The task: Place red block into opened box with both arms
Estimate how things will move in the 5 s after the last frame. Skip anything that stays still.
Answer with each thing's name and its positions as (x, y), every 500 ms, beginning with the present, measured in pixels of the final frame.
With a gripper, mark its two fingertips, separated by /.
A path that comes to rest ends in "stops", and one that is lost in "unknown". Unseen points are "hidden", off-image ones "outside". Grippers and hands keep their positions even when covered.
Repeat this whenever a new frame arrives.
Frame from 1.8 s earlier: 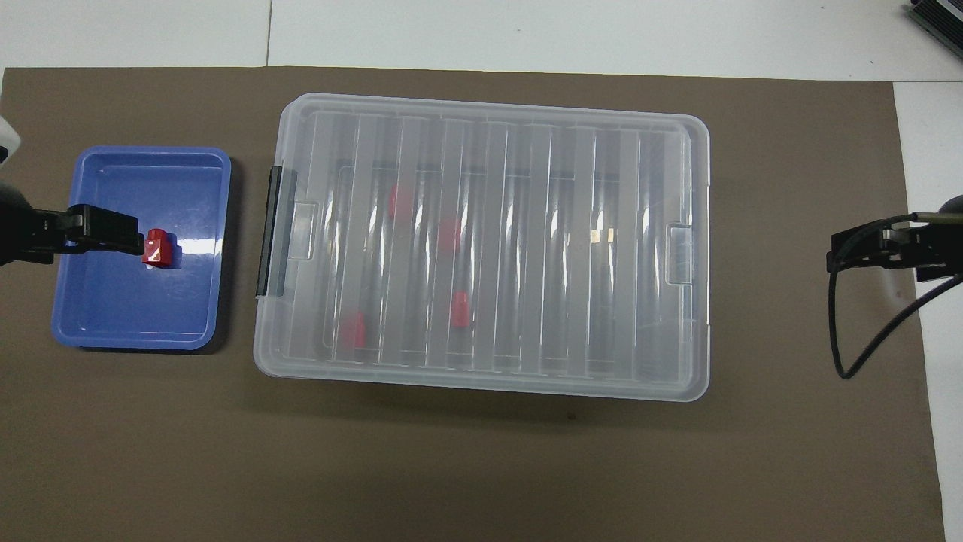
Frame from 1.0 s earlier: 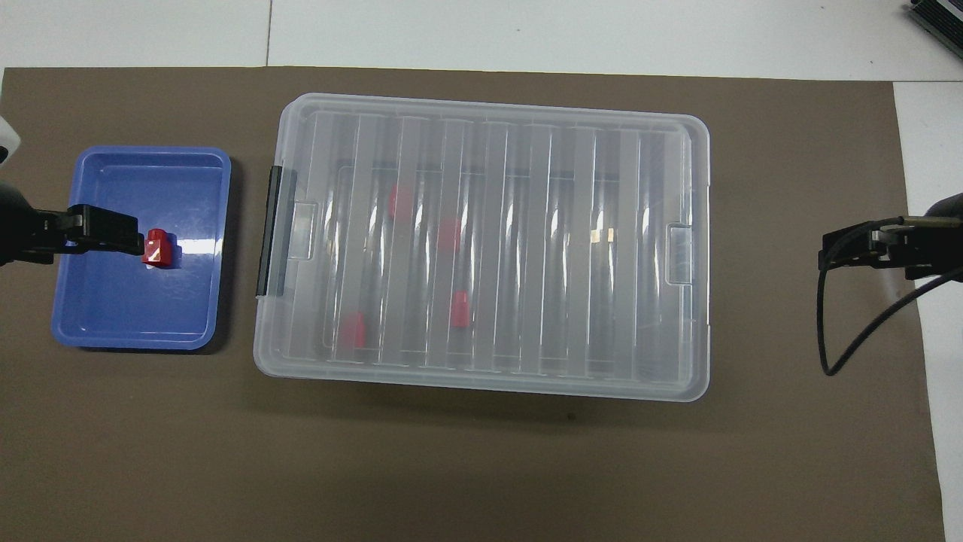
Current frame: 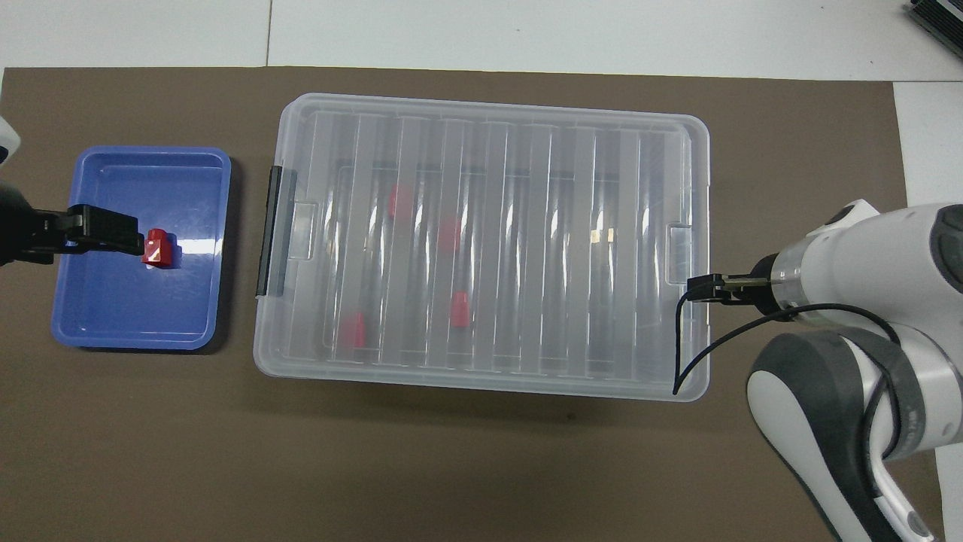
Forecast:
clear plastic lid: (486, 245) (496, 246) (536, 248) (601, 251) (642, 254) (661, 254) stops
red block: (158, 248) (158, 248) (158, 248) (158, 248) (158, 248) (158, 248) (158, 248) (158, 248) (136, 233) (171, 216) (301, 231)
robot's left gripper: (134, 243)/(48, 252) (134, 243)/(48, 252) (134, 243)/(48, 253) (130, 243)/(44, 253) (117, 227)/(44, 234) (140, 240)/(82, 239) (182, 254)/(127, 256) (178, 261)/(140, 262) (140, 250)/(120, 254) (200, 204)/(185, 222) (354, 215)/(337, 232)
robot's right gripper: (758, 296)/(694, 293) (760, 310)/(696, 306) (798, 315)/(735, 310) (871, 316)/(809, 315) (919, 321)/(855, 319) (935, 309)/(867, 308) (914, 283)/(840, 279) (923, 285)/(840, 272) (898, 271)/(816, 252) (906, 259)/(822, 238) (905, 259)/(821, 240)

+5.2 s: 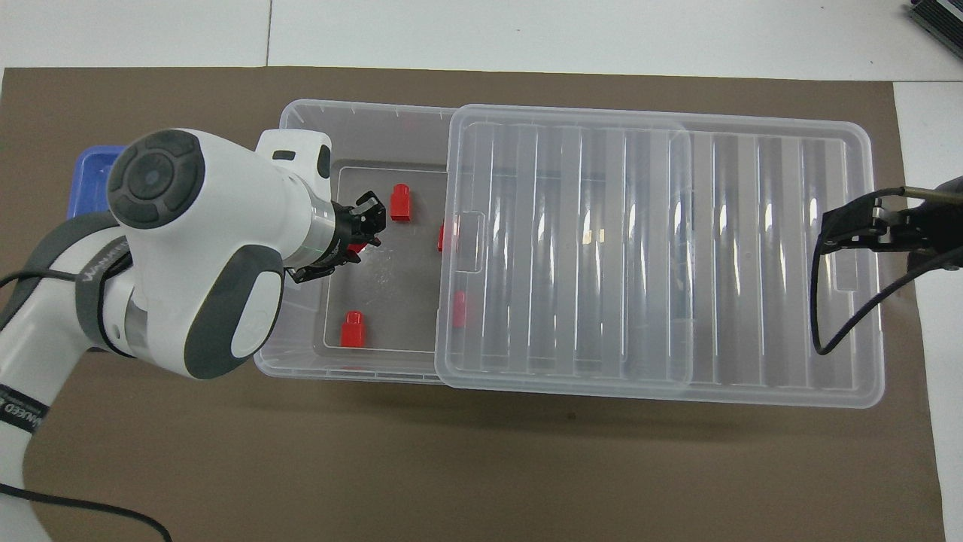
red block: (354, 241) hidden hidden hidden hidden (387, 263) stops
robot's left gripper: (371, 235)/(354, 250) (361, 256)/(344, 266) (391, 273)/(373, 279) (400, 277)/(383, 283) (402, 275)/(378, 283) (389, 242)/(334, 264) (248, 237)/(172, 255) (68, 265)/outside (59, 282)/outside (65, 270)/outside (119, 253)/(35, 244)
robot's right gripper: (905, 260)/(820, 244) (904, 263)/(821, 248) (911, 257)/(828, 241) (895, 253)/(866, 245) (929, 249)/(928, 249) (938, 258)/(937, 258) (928, 267)/(927, 267) (923, 276)/(922, 276) (900, 271)/(900, 271) (844, 268)/(843, 268) (865, 253)/(865, 253)

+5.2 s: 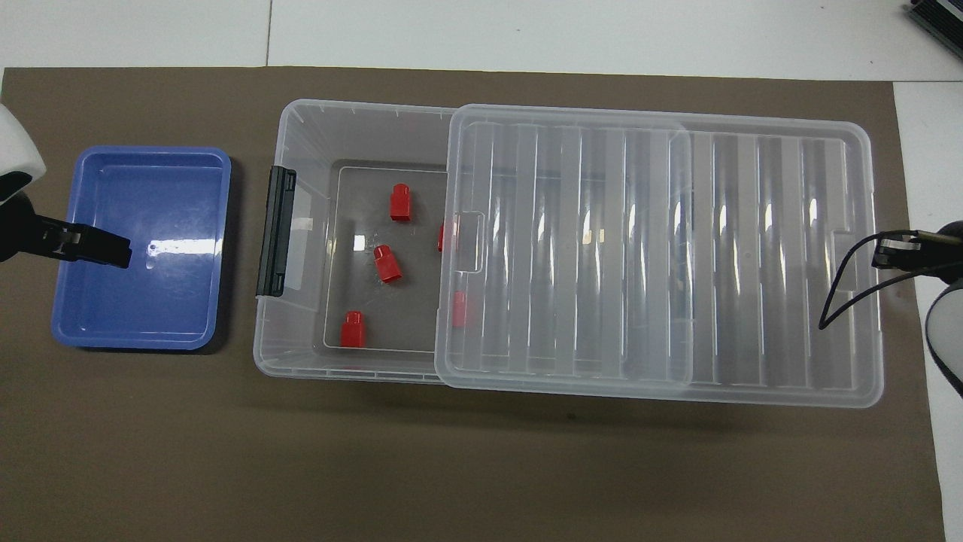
clear plastic lid: (661, 254) (659, 254) (630, 252) (563, 248) (490, 247) (472, 245) stops
robot's left gripper: (121, 258)/(38, 245) (185, 268)/(107, 245) (171, 263)/(92, 242) (170, 261)/(91, 240) (166, 254)/(86, 234) (119, 249)/(36, 234) (125, 248)/(44, 233) (129, 237)/(48, 221) (134, 238)/(53, 223) (115, 246)/(31, 231) (110, 255)/(26, 241)
robot's right gripper: (879, 262)/(878, 262) (868, 266)/(867, 265) (837, 259)/(836, 259) (766, 256)/(766, 256) (694, 264)/(694, 264) (701, 254)/(701, 254) (794, 255)/(743, 246) (893, 241)/(813, 226) (918, 241)/(837, 222) (916, 246)/(835, 227) (913, 260)/(831, 242)

